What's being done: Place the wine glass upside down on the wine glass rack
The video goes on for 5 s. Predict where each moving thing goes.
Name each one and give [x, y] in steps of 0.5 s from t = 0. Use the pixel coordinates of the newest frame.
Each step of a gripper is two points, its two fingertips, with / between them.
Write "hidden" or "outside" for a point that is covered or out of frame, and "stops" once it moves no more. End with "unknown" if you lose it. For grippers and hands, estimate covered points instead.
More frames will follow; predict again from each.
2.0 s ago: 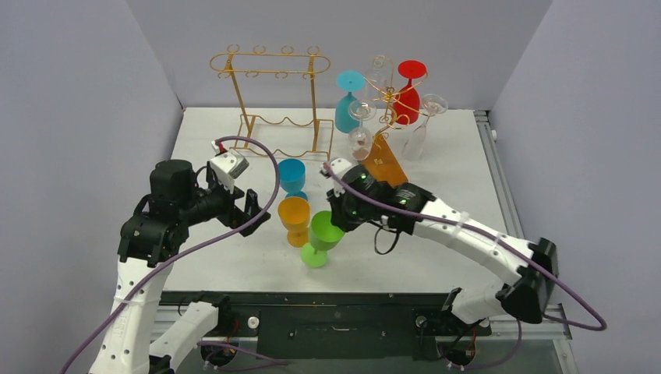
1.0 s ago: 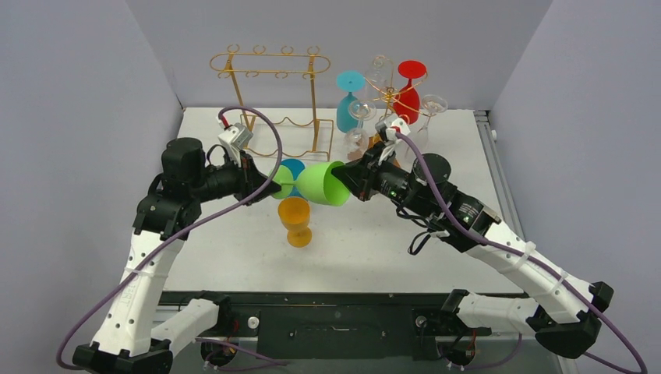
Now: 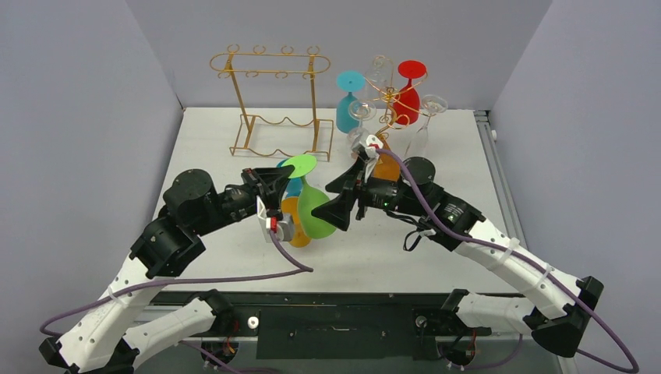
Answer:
green wine glass: [311, 200] [313, 197] [336, 187] [391, 169] [400, 158] [404, 145] [401, 138] [394, 134] [387, 136] [389, 139] [392, 147]
robot's left gripper: [294, 168]/[295, 170] [302, 167]/[302, 169] [298, 148]/[305, 179] [290, 136]/[305, 177] [289, 145]/[303, 187] stops
robot's right gripper: [312, 210]/[325, 187] [307, 211]/[319, 186] [315, 199]/[328, 179] [378, 173]/[398, 163] [388, 159]/[408, 154] [391, 146]/[411, 143] [388, 139]/[406, 137] [381, 133]/[399, 132] [373, 137]/[391, 133] [375, 142]/[394, 136] [378, 150]/[397, 144]

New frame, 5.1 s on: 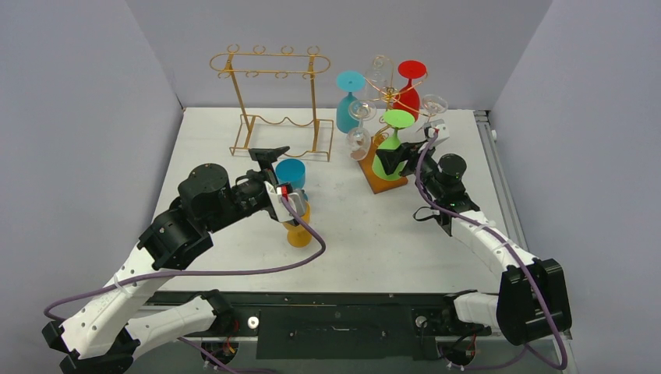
green wine glass: [393, 148] [395, 151] [389, 136] [388, 139] [388, 135] [395, 129] stops
rectangular gold wire rack: [276, 103] [276, 103] [276, 103] [276, 103] [276, 103] [276, 103] [276, 103] [275, 104] [273, 106] [272, 107] [266, 122]
robot's left gripper: [290, 148]/[304, 189] [289, 148]/[304, 189] [285, 143]/[303, 182] [249, 123]/[278, 152] [231, 120]/[259, 131] [201, 78]/[227, 81] [205, 76]/[228, 77] [215, 72]/[240, 91] [216, 56]/[234, 75] [225, 67]/[229, 71] [214, 85]/[218, 89]
robot's right gripper: [379, 150]/[398, 144] [382, 154]/[404, 149] [388, 166]/[412, 158] [354, 196]/[374, 183] [302, 182]/[322, 169] [284, 177]/[301, 165] [284, 183]/[300, 173] [284, 185]/[299, 176] [284, 185]/[297, 177] [289, 184]/[300, 177] [296, 183]/[307, 177]

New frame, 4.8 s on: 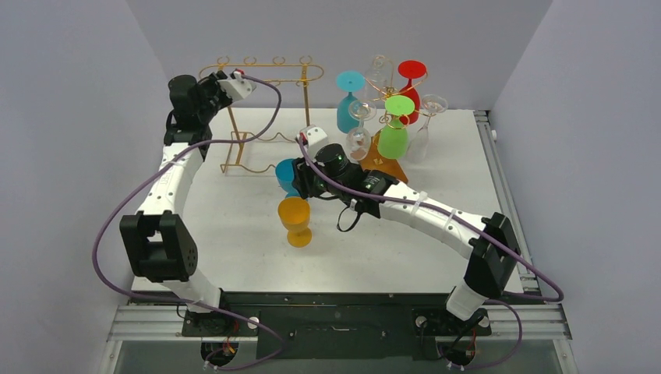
blue wine glass: [292, 179] [292, 179] [292, 179] [292, 179] [292, 179] [294, 185] [290, 177] [284, 166] [278, 166] [271, 167] [247, 159]
rectangular gold wire rack: [268, 117] [262, 134] stops
robot's left gripper: [218, 77]/[222, 82] [208, 102]/[221, 116] [201, 104]/[231, 130] [198, 119]/[234, 142] [206, 136]/[240, 159] [211, 139]/[245, 161] [213, 148]/[247, 168] [229, 165]/[249, 174] [242, 168]/[250, 171] [231, 155]/[233, 156] [205, 133]/[206, 135]
robot's right gripper: [294, 183]/[304, 177] [299, 185]/[310, 179] [298, 185]/[313, 177] [293, 178]/[309, 173] [291, 167]/[306, 165] [305, 175]/[308, 175] [303, 161]/[305, 160] [308, 148]/[310, 148] [308, 149]/[310, 148] [299, 167]/[313, 160] [313, 177]/[329, 170]

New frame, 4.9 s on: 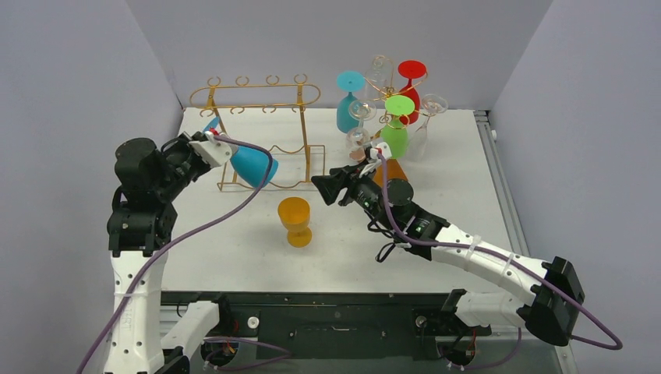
blue wine glass: [247, 160] [246, 151] [246, 140] [247, 137] [243, 142] [244, 143] [264, 157] [285, 170] stops
robot's left gripper: [205, 136]/[206, 138] [222, 121]/[222, 122] [230, 109]/[230, 111] [233, 108]/[233, 110] [228, 114]/[228, 116] [231, 114]/[231, 116] [230, 107]/[230, 132] [228, 105]/[233, 133] [217, 127]/[248, 152] [227, 177]/[254, 189] [216, 181]/[239, 186]
robot's right gripper: [313, 177]/[329, 170] [318, 173]/[333, 167] [322, 168]/[337, 163] [325, 167]/[339, 162] [326, 169]/[340, 164] [326, 169]/[340, 164] [328, 168]/[342, 164] [328, 169]/[342, 165] [296, 192]/[312, 183] [302, 214]/[314, 205] [308, 208]/[309, 206]

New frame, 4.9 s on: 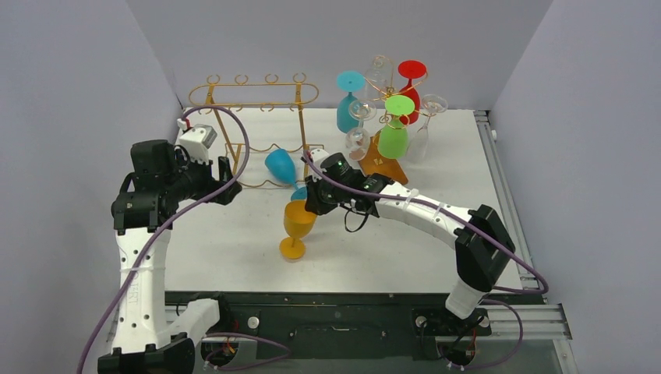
orange wine glass: [297, 227] [287, 187] [273, 184] [258, 190] [246, 184] [238, 183] [236, 182] [239, 167] [240, 146] [238, 139] [238, 134]
robot's left gripper: [216, 181]/[241, 186] [226, 180]/[245, 186] [240, 185]/[248, 188] [223, 170]/[225, 171] [208, 154]/[209, 156] [209, 147]/[210, 149] [213, 146]/[214, 148] [190, 113]/[218, 145] [140, 71]/[182, 92] [141, 71]/[181, 82] [151, 74]/[188, 85]
robot's right gripper: [306, 208]/[308, 207] [306, 171]/[308, 170] [299, 159]/[301, 158] [290, 185]/[304, 170] [280, 181]/[291, 163] [246, 184]/[251, 165] [235, 199]/[243, 174] [231, 186]/[244, 166] [230, 156]/[248, 141] [227, 151]/[246, 138] [225, 145]/[245, 134]

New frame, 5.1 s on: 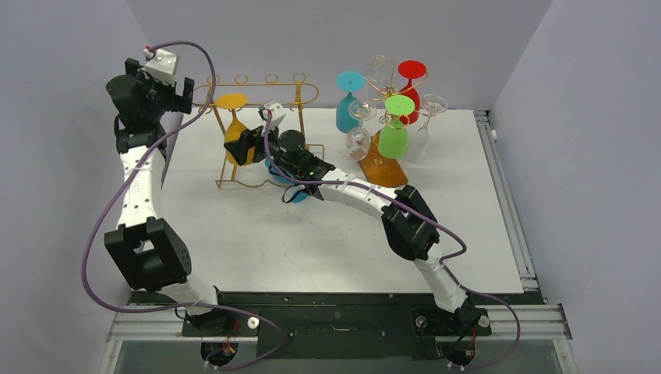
orange wine glass: [238, 132] [243, 132] [243, 134] [246, 136] [248, 138] [250, 139] [252, 139] [254, 138] [256, 138] stops
rectangular gold wire rack: [261, 133] [262, 132] [263, 133] [265, 134] [267, 135] [269, 135] [271, 134] [273, 133] stops
robot's left gripper: [153, 75]/[190, 87] [154, 76]/[190, 89] [155, 78]/[191, 91] [155, 79]/[191, 91] [159, 79]/[193, 90] [169, 75]/[202, 88] [165, 69]/[200, 82] [184, 56]/[218, 71] [227, 73]/[254, 90] [228, 80]/[255, 98] [222, 81]/[248, 100]
robot's right gripper: [226, 145]/[246, 134] [232, 143]/[252, 134] [232, 147]/[253, 136] [236, 152]/[258, 140] [236, 156]/[256, 143] [239, 151]/[259, 139] [242, 151]/[262, 139] [242, 151]/[262, 139] [244, 151]/[264, 139] stops

